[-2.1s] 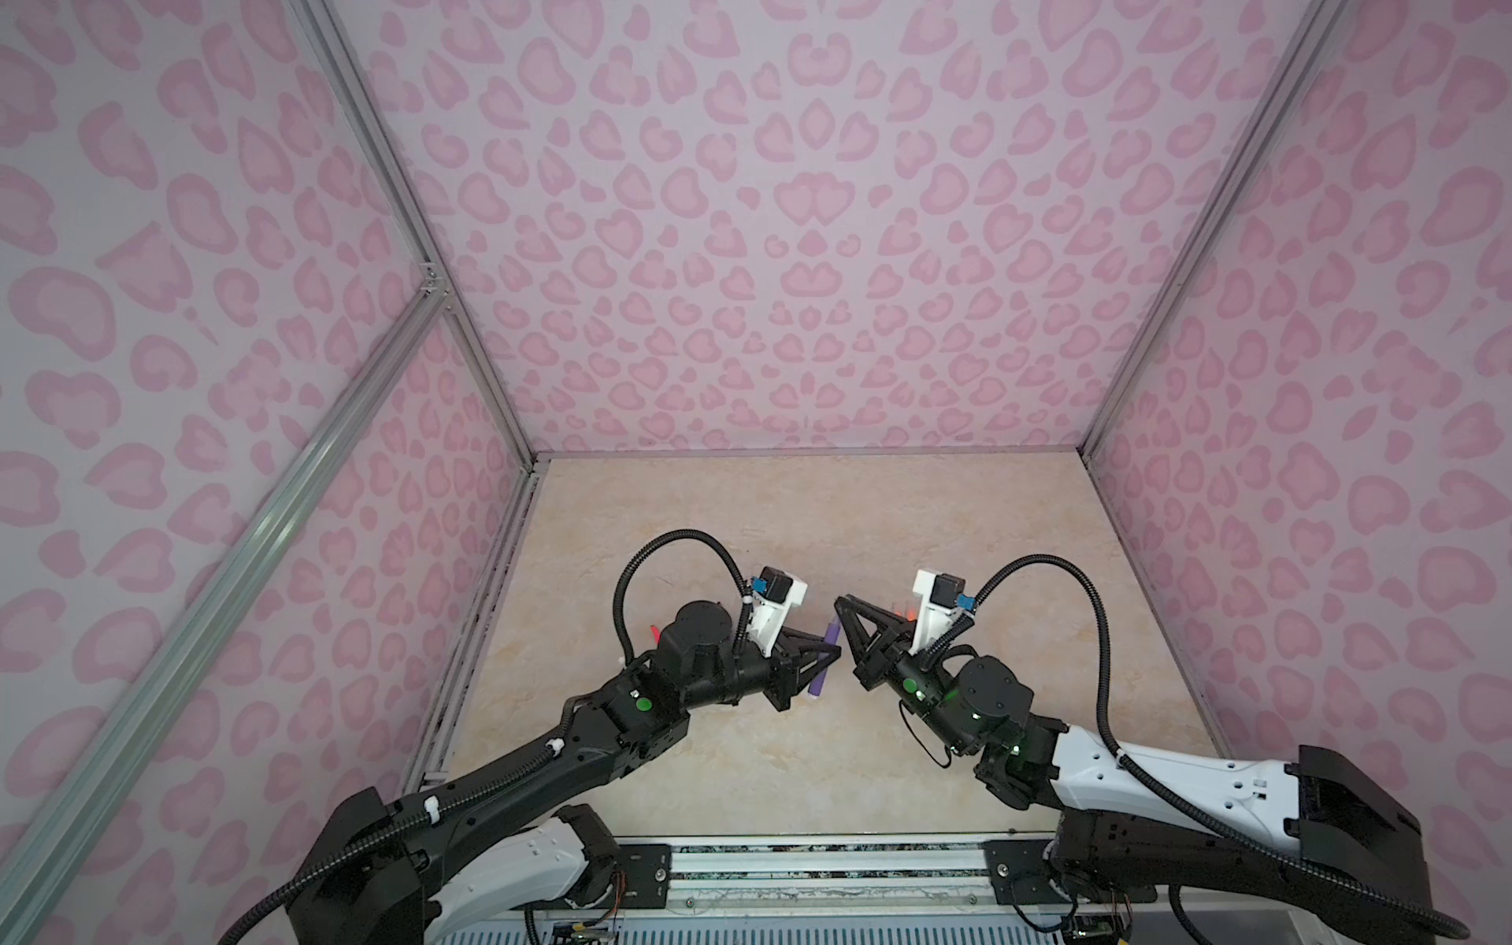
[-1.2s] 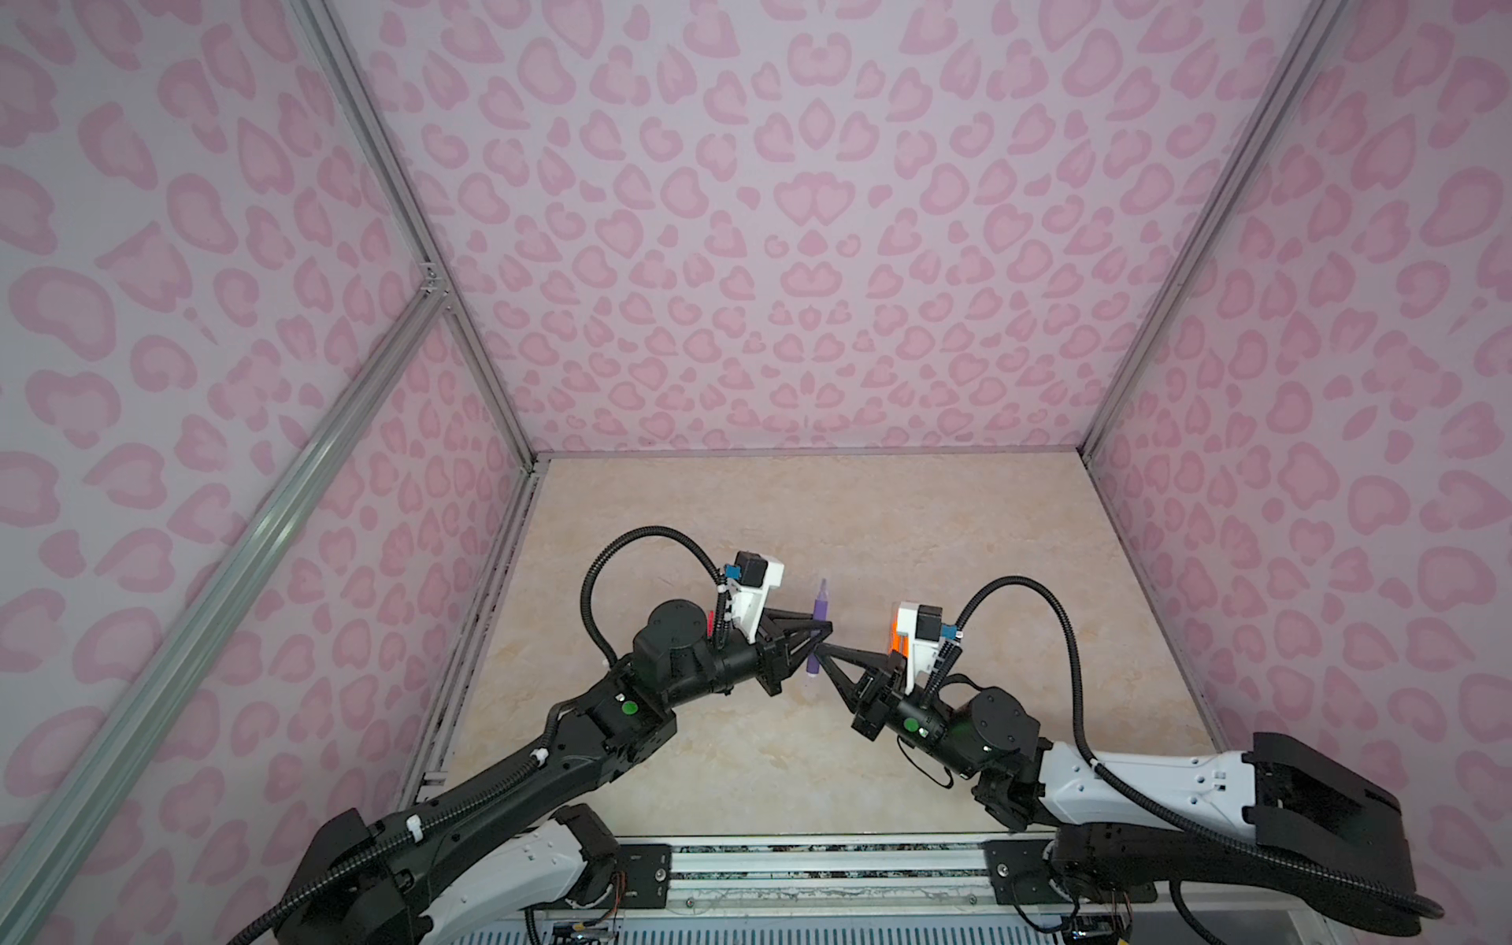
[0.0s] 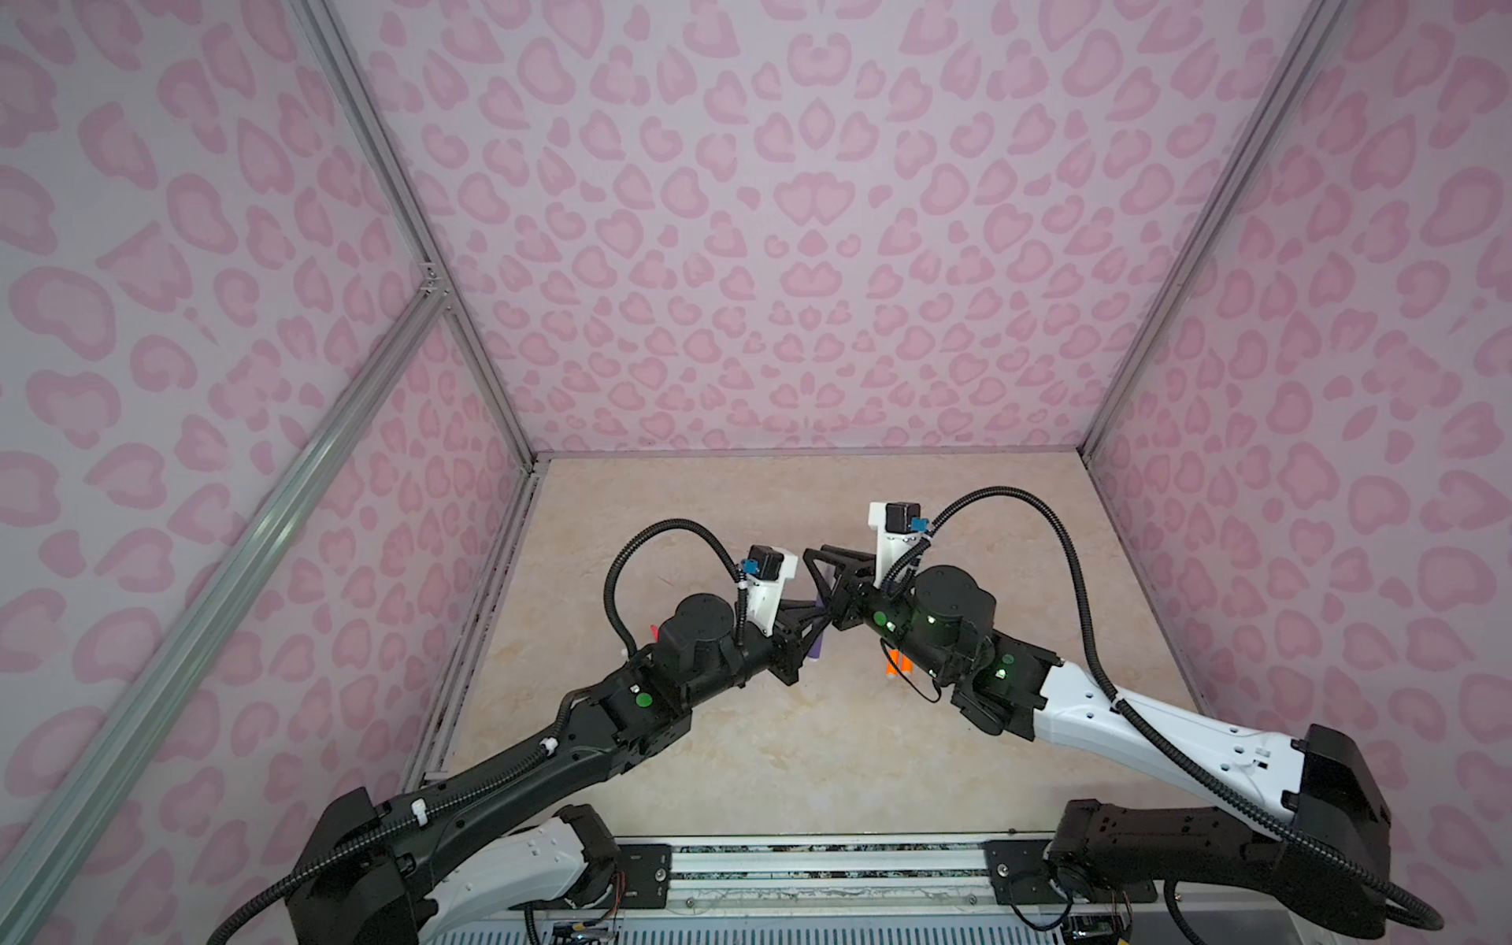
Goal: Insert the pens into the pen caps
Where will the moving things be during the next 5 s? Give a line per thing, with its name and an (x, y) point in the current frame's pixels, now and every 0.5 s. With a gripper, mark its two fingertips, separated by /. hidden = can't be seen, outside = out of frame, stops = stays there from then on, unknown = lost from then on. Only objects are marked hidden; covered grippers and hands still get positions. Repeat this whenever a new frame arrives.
purple pen: (817, 619) (817, 621) (816, 627) (814, 656) (816, 687) (810, 665) (804, 615) (824, 628) (852, 645) (873, 648) (879, 652)
robot's left gripper: (828, 609)/(833, 613) (828, 611)/(833, 614) (823, 614)/(829, 617) (820, 642)/(824, 646) (822, 669)/(826, 673) (816, 679)/(820, 682) (802, 600)/(808, 601) (828, 623)/(834, 623) (858, 640)/(864, 640) (874, 647)/(888, 648) (837, 636)/(857, 639)
robot's right gripper: (806, 552)/(821, 549) (806, 545)/(819, 542) (806, 553)/(811, 551) (805, 588)/(809, 587) (818, 622)/(821, 620) (809, 633)/(814, 631) (848, 587)/(886, 592) (951, 582)/(990, 597) (957, 582)/(997, 598) (946, 583)/(985, 598) (942, 586)/(982, 600)

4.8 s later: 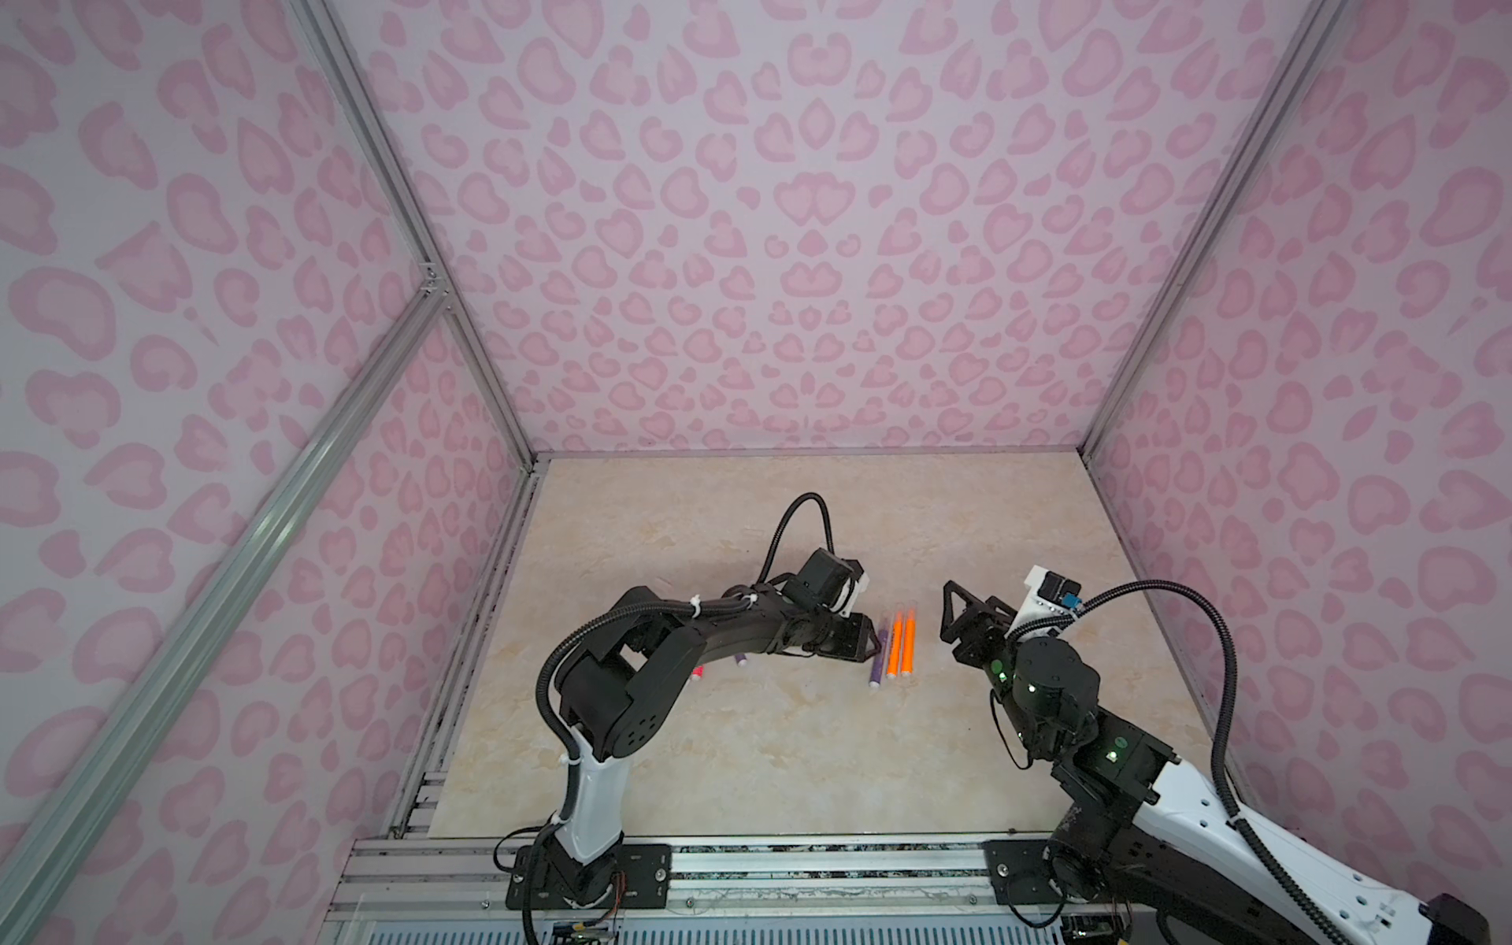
purple pen: (730, 633) hidden hidden hidden (730, 633) (730, 633) (741, 634) (783, 639) (825, 644) (852, 647) (857, 647)
robot's left gripper: (862, 647)/(881, 650) (746, 617)/(770, 613) (715, 639)/(738, 630) (720, 643)/(741, 636) (720, 638)/(737, 632) (723, 638)/(734, 634) (723, 632)/(735, 628) (732, 630)/(736, 629) (844, 624)/(848, 625) (867, 632)/(871, 636) (868, 629)/(871, 632)
robot's right gripper: (948, 584)/(987, 599) (930, 587)/(970, 600) (920, 587)/(960, 599) (912, 586)/(952, 597) (908, 585)/(948, 596) (907, 586)/(947, 596) (904, 588)/(943, 597) (902, 588)/(942, 597) (883, 599)/(915, 606) (857, 607)/(883, 611) (861, 610)/(873, 612)

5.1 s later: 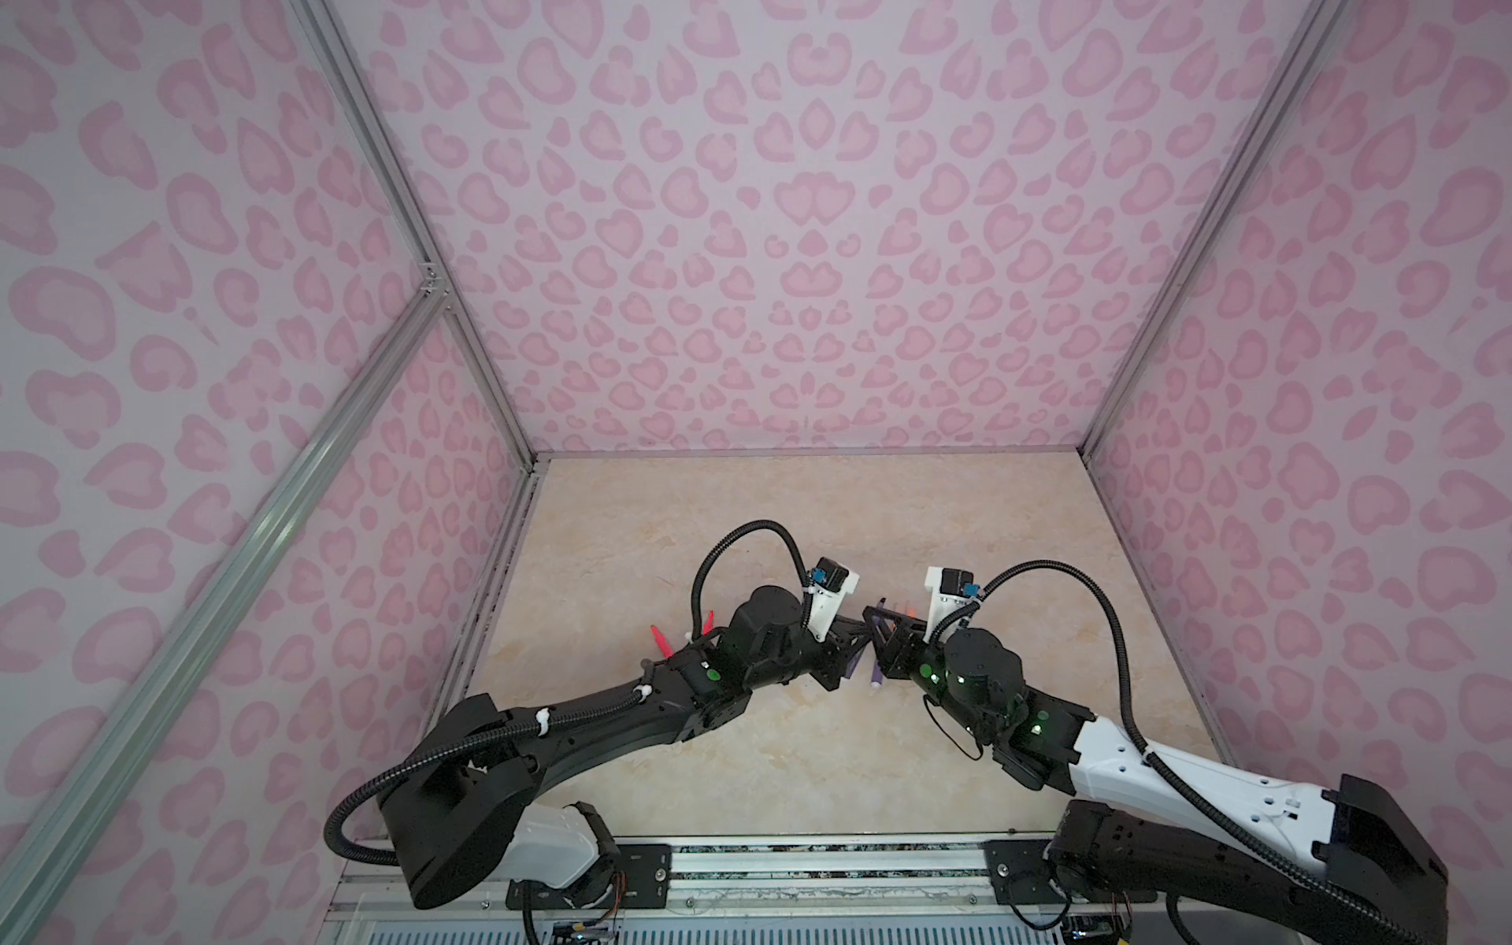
purple pen: (858, 647) (860, 643) (860, 643) (802, 613) (720, 602) (654, 593) (659, 593) (659, 591) (662, 591) (693, 594) (765, 601)
robot's left gripper: (868, 629)/(871, 632) (862, 626)/(877, 637) (871, 631)/(876, 635) (756, 595)/(763, 594) (668, 593)/(675, 590) (661, 595)/(669, 591) (666, 597)/(673, 594) (668, 597)/(674, 594) (671, 598)/(678, 595) (677, 600)/(684, 597) (761, 594)/(767, 595)
robot's right gripper: (864, 612)/(873, 613) (866, 611)/(872, 612) (865, 612)/(870, 613) (858, 594)/(897, 602) (775, 545)/(803, 545) (738, 560)/(765, 554) (745, 569)/(766, 563) (744, 572)/(763, 567) (747, 570)/(759, 567) (752, 567)/(759, 566) (826, 539)/(833, 538)

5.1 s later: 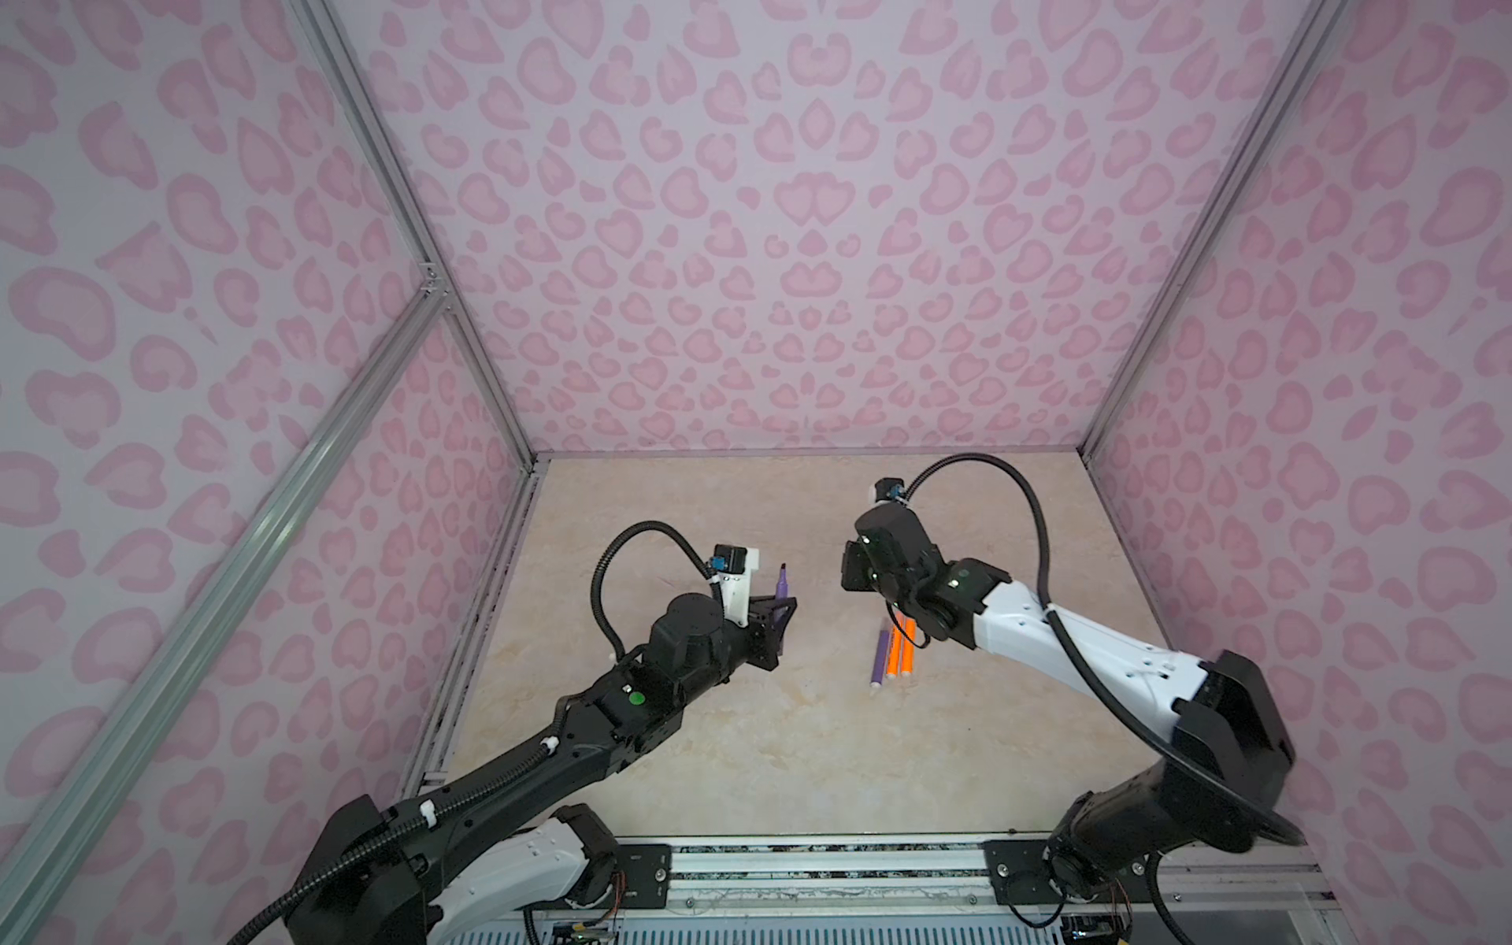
purple pen: (780, 602) (877, 650) (883, 654) (881, 650) (876, 650) (871, 647) (861, 643) (847, 639) (842, 636) stops
robot's left gripper: (789, 601)/(795, 603) (885, 651)/(891, 658) (889, 654)/(895, 660) (884, 648)/(891, 653) (876, 643)/(882, 649) (874, 642)/(881, 647) (863, 635)/(870, 640) (849, 635)/(856, 639) stops
robot's right gripper: (853, 548)/(861, 548) (957, 570)/(964, 572) (924, 573)/(930, 574) (903, 579)/(908, 580) (895, 585)/(900, 585) (889, 584)/(895, 585) (875, 586)/(880, 587) (860, 586)/(866, 587) (860, 587)/(865, 588) (849, 594)/(854, 595) (846, 595)/(851, 596)

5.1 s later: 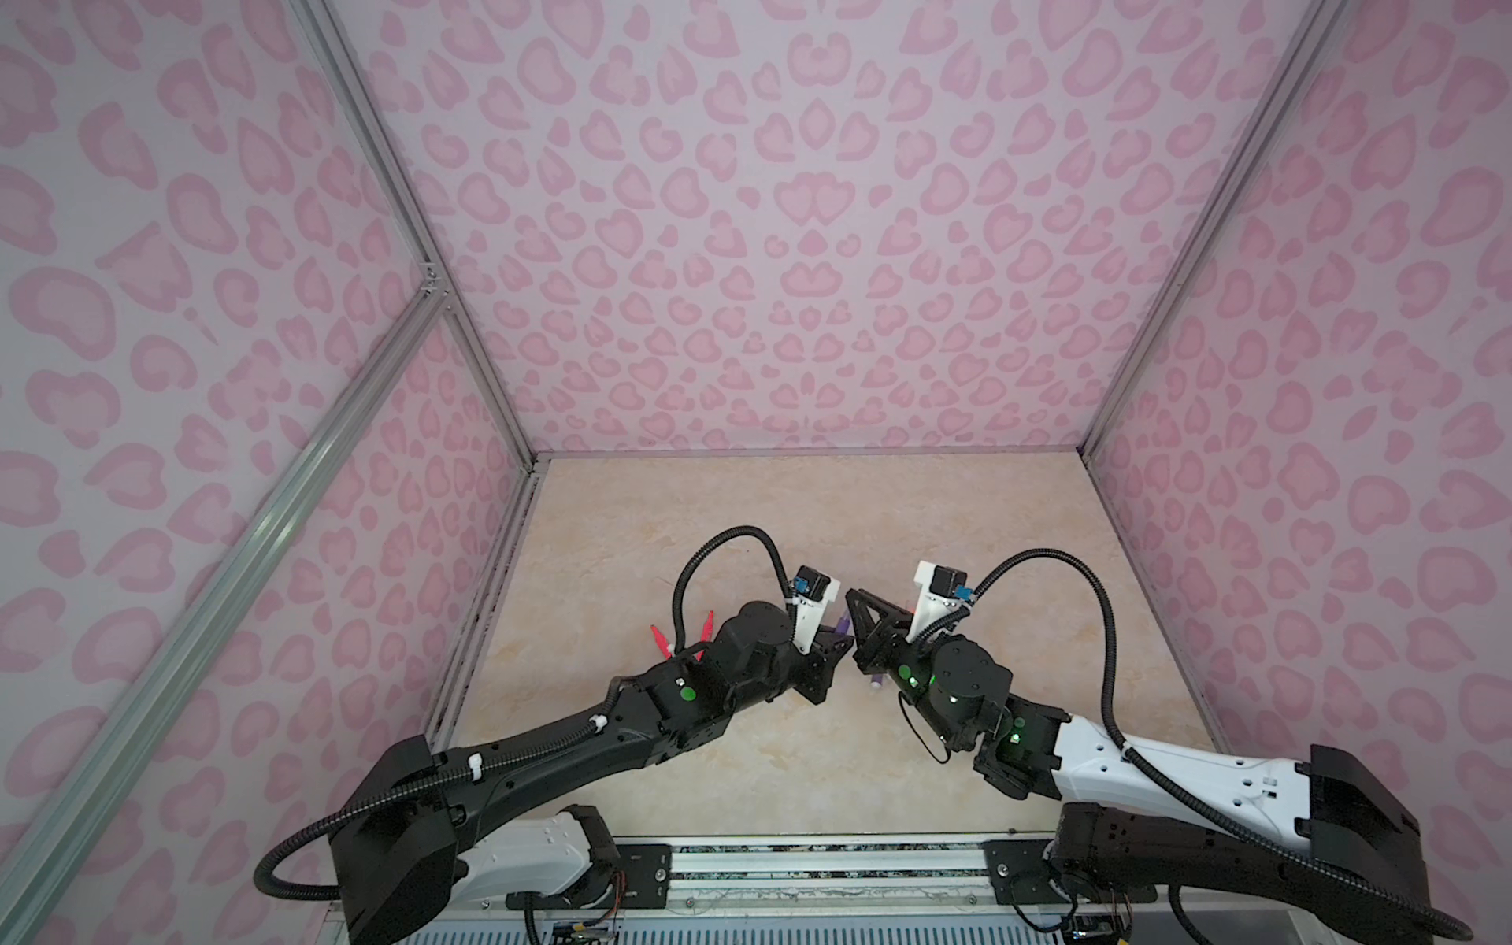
purple pen: (834, 640) (836, 631) (847, 631) (855, 637) (854, 638) (841, 640) (823, 649) (805, 657) (800, 670) (797, 651) (808, 616)
robot's left gripper: (844, 633)/(850, 637) (845, 626)/(852, 630) (862, 632)/(869, 637) (871, 638)/(877, 643) (868, 636)/(875, 640) (851, 631)/(857, 636) (832, 633)/(837, 637) (817, 633)/(822, 637) (806, 651)/(812, 655) (796, 611)/(803, 614) (816, 603)/(822, 604)
robot's right gripper: (848, 596)/(853, 596) (852, 590)/(879, 592) (862, 576)/(886, 578) (857, 573)/(876, 574) (860, 577)/(868, 577) (840, 576)/(845, 575) (817, 578)/(822, 577) (798, 582)/(803, 581) (794, 607)/(801, 607) (816, 609)/(849, 612) (927, 608)/(968, 625)

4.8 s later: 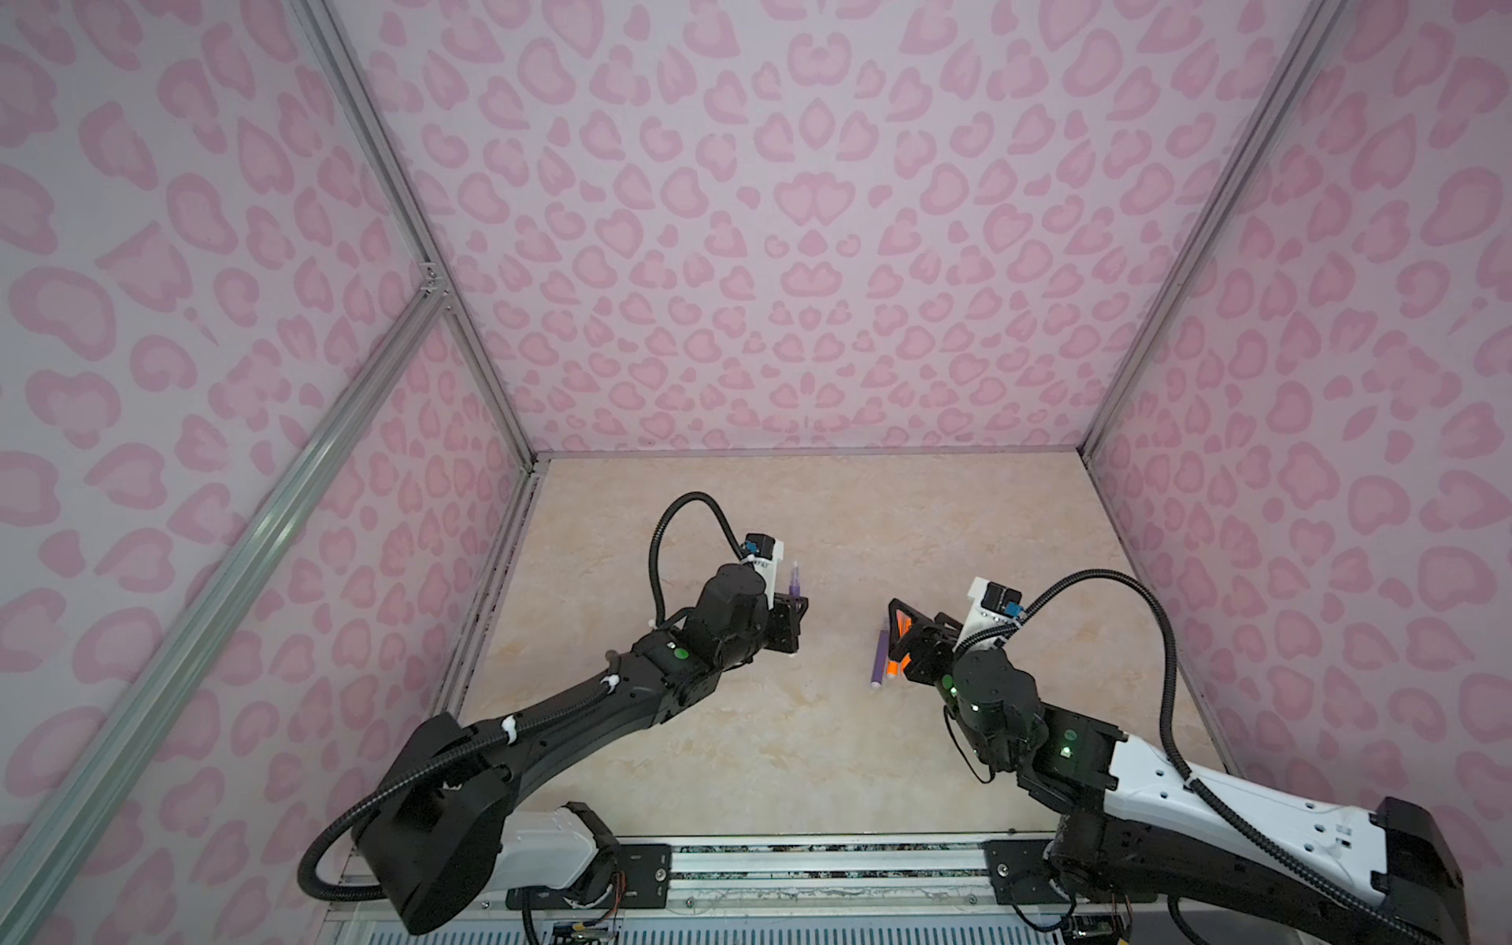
purple pen: (794, 607) (829, 628) (858, 645) stops
robot's left gripper: (799, 601)/(805, 602) (839, 623)/(845, 623) (869, 643)/(875, 644) (873, 644)/(879, 645) (867, 643)/(886, 647) (783, 609)/(810, 613) (679, 610)/(707, 601) (690, 638)/(714, 630) (700, 649)/(716, 643) (705, 643)/(719, 638) (715, 637)/(718, 636)
robot's right gripper: (892, 603)/(935, 616) (929, 590)/(970, 606) (901, 592)/(944, 603) (892, 594)/(934, 604) (896, 595)/(938, 605) (893, 595)/(935, 604) (884, 594)/(926, 602) stops

